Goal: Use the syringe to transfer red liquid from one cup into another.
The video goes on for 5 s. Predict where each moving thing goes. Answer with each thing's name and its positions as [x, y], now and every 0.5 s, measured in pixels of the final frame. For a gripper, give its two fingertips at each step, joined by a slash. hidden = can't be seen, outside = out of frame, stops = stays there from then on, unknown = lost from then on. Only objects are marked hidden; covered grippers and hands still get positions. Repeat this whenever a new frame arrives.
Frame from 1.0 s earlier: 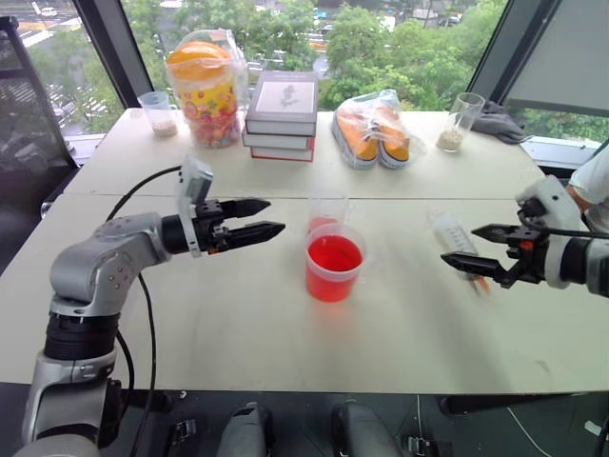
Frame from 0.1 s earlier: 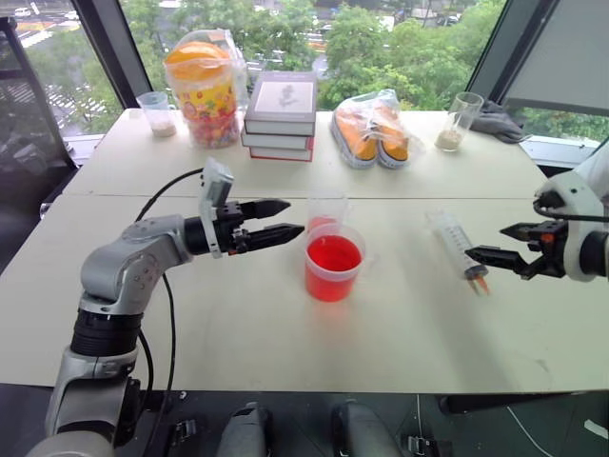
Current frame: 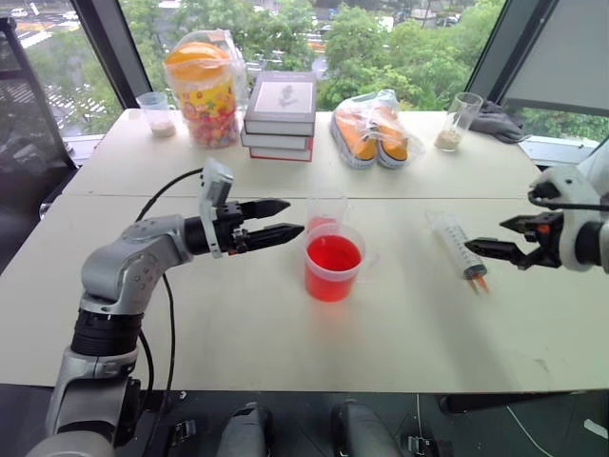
large clear syringe with orange tip: [459, 248] [460, 248] [464, 247] [448, 149] [374, 131] [338, 198] [332, 212] [333, 211] [334, 210] [334, 208] [333, 205]
left gripper: [304, 228]/[291, 204] [311, 229]/[296, 204] [307, 234]/[292, 208] [304, 220]/[287, 194] [304, 187]/[287, 162] [319, 184]/[306, 156] [344, 196]/[333, 166] [351, 186]/[342, 164] [349, 171]/[341, 159] [347, 161]/[340, 154] [344, 162]/[337, 149]
right gripper: [463, 244]/[499, 224] [443, 237]/[473, 222] [440, 239]/[462, 220] [429, 146]/[450, 134] [354, 130]/[385, 115] [320, 196]/[347, 182] [315, 212]/[340, 197] stops

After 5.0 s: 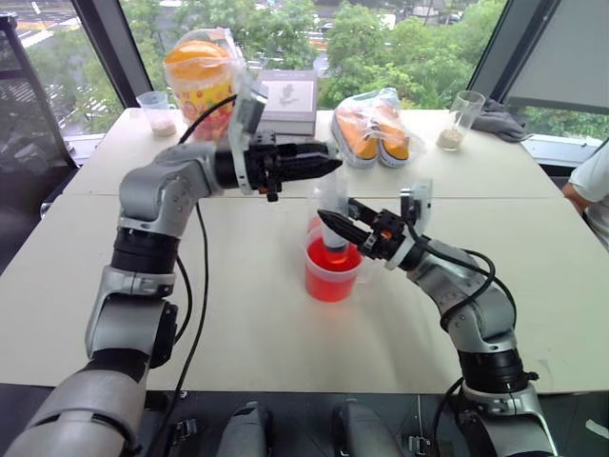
large clear syringe with orange tip: [333, 205] [343, 176] [353, 92] [340, 148] [338, 156] [335, 161] [336, 161] [335, 163] [325, 158] [368, 88] [426, 145]
left gripper: [344, 162]/[337, 149] [310, 196]/[300, 166] [290, 191]/[276, 161] [324, 144]/[308, 110] [353, 129]/[336, 102] [355, 117]/[346, 108] [348, 117]/[342, 113] [341, 127]/[335, 123] [292, 147]/[276, 125] [280, 186]/[267, 165] [291, 199]/[279, 177]
right gripper: [317, 210]/[342, 197] [324, 184]/[352, 169] [335, 94]/[365, 85] [324, 148]/[350, 139] [323, 156]/[347, 148] [320, 161]/[344, 152] [320, 158]/[345, 150] [319, 157]/[344, 149] [310, 151]/[336, 142] [355, 75]/[383, 70] [402, 133]/[431, 124]

